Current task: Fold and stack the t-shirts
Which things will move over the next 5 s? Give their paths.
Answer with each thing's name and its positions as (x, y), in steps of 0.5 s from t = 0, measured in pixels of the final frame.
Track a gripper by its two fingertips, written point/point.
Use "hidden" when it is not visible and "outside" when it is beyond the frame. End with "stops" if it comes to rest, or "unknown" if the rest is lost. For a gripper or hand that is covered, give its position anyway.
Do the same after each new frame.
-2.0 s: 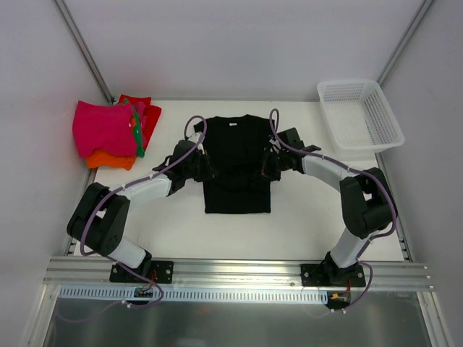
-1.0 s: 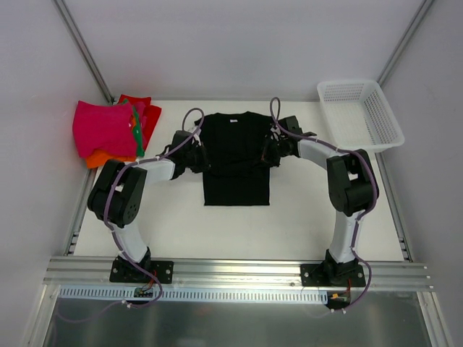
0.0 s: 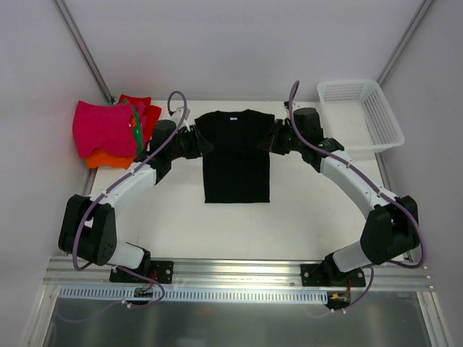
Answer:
robot's left gripper: (209, 147)/(212, 146) (222, 164)/(222, 164) (228, 154)/(228, 154) (224, 148)/(224, 148) (224, 146)/(224, 146) (221, 148)/(221, 148) (218, 148)/(219, 148) (207, 125)/(210, 123) (224, 160)/(224, 160) (224, 168)/(224, 168) (224, 170)/(224, 170)
robot's right gripper: (259, 145)/(259, 145) (242, 162)/(242, 162) (232, 147)/(232, 147) (236, 145)/(236, 145) (237, 154)/(237, 154) (245, 152)/(245, 152) (254, 147)/(254, 147) (263, 115)/(265, 116) (256, 155)/(256, 155) (259, 157)/(259, 157) (249, 167)/(249, 167)

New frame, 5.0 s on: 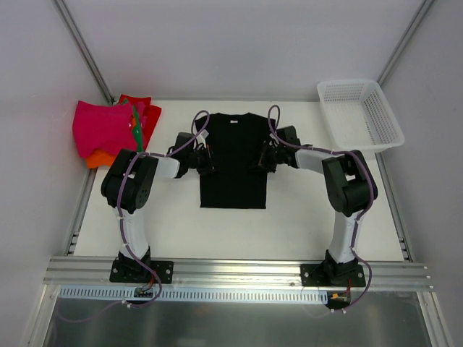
black t-shirt: (234, 159) (235, 164) (238, 185) (236, 195) stops
robot's left gripper: (224, 170)/(224, 170) (221, 178)/(221, 178) (223, 204)/(223, 204) (220, 215)/(220, 215) (211, 182)/(230, 179) (200, 165)/(211, 157) (196, 153)/(206, 146) (201, 150)/(209, 142) (210, 153)/(210, 153) stops
robot's right gripper: (249, 169)/(249, 169) (250, 180)/(250, 180) (251, 203)/(251, 203) (254, 214)/(254, 214) (249, 174)/(259, 176) (265, 163)/(277, 170) (277, 156)/(288, 164) (273, 147)/(282, 156) (271, 149)/(275, 154) (271, 154)/(271, 154) (269, 158)/(269, 158)

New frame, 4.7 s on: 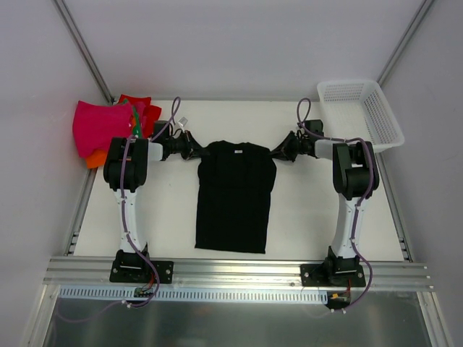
black t-shirt: (235, 194) (235, 196) (234, 199) (234, 207) (233, 220) (233, 225) stops
robot's left gripper: (210, 153)/(210, 153) (208, 154)/(208, 154) (204, 155)/(204, 155) (200, 176)/(200, 176) (195, 206)/(195, 206) (188, 218)/(195, 215) (186, 221)/(202, 214) (184, 213)/(203, 206) (214, 193)/(214, 193) (227, 190)/(227, 190) (229, 193)/(229, 193)
robot's right gripper: (269, 155)/(269, 155) (270, 158)/(270, 158) (272, 157)/(272, 157) (275, 179)/(275, 179) (282, 202)/(282, 202) (279, 219)/(279, 219) (274, 222)/(287, 225) (274, 196)/(288, 198) (256, 184)/(256, 184) (236, 189)/(236, 189) (237, 201)/(237, 201)

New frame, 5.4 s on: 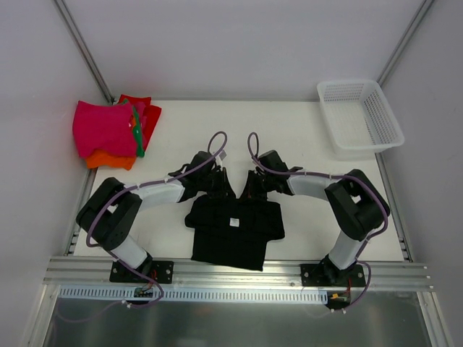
robot's left gripper: (236, 196)/(236, 196) (237, 203)/(237, 203) (235, 207)/(235, 207) (236, 209)/(236, 209) (233, 247)/(233, 247) (236, 233)/(236, 233) (223, 199)/(223, 199) (220, 221)/(220, 221) (222, 251)/(222, 251) (230, 236)/(230, 236) (224, 214)/(224, 214)
robot's right gripper: (238, 202)/(238, 202) (235, 198)/(235, 198) (236, 196)/(236, 196) (237, 195)/(237, 195) (237, 195)/(237, 195) (237, 195)/(237, 195) (237, 194)/(237, 194) (237, 195)/(237, 195) (237, 194)/(237, 194) (237, 194)/(237, 194) (244, 182)/(246, 182)

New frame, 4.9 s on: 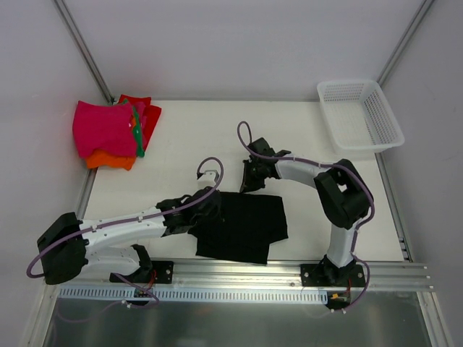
black t-shirt: (238, 226) (238, 226) (238, 226) (234, 223) (236, 216) (243, 210) (243, 210) (244, 208) (249, 206) (248, 207) (241, 197)
robot's left gripper: (224, 212)/(224, 212) (229, 212)/(229, 212) (227, 213)/(227, 213) (218, 219)/(218, 219) (214, 216)/(214, 216) (189, 224)/(206, 220) (194, 223)/(210, 216) (216, 212)/(230, 203) (230, 207)/(232, 205) (229, 209)/(229, 209) (226, 198)/(226, 198)
robot's right gripper: (241, 190)/(241, 190) (248, 170)/(248, 170) (255, 225)/(255, 225) (258, 225)/(258, 225) (255, 207)/(255, 207) (266, 201)/(266, 201) (266, 201)/(266, 201) (266, 201)/(266, 201) (266, 201)/(266, 201) (265, 200)/(265, 200) (268, 189)/(281, 189)

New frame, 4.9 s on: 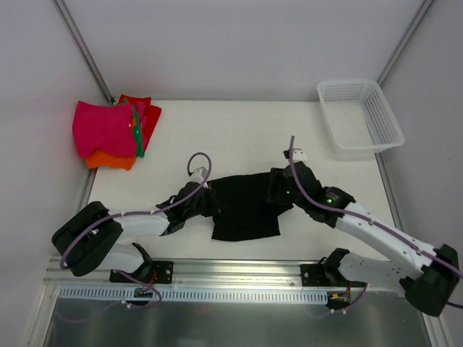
black t-shirt: (246, 205) (206, 150) (152, 117) (124, 105) (113, 90) (112, 97) (114, 117) (116, 119) stops
robot's left gripper: (226, 204)/(227, 204) (198, 138)/(199, 138) (145, 98)/(146, 97) (118, 102)/(119, 102) (96, 77)/(96, 77) (98, 69)/(98, 68) (96, 122)/(96, 121) (102, 143)/(101, 122) (118, 146)/(126, 125) (135, 133)/(135, 133) (99, 116)/(99, 116)
robot's right gripper: (263, 191)/(275, 191) (278, 208)/(292, 208) (278, 210)/(295, 209) (275, 213)/(293, 211) (271, 212)/(289, 210) (266, 209)/(283, 206) (266, 209)/(283, 207) (268, 211)/(286, 209) (267, 211)/(284, 209) (276, 210)/(276, 210) (276, 212)/(276, 212)

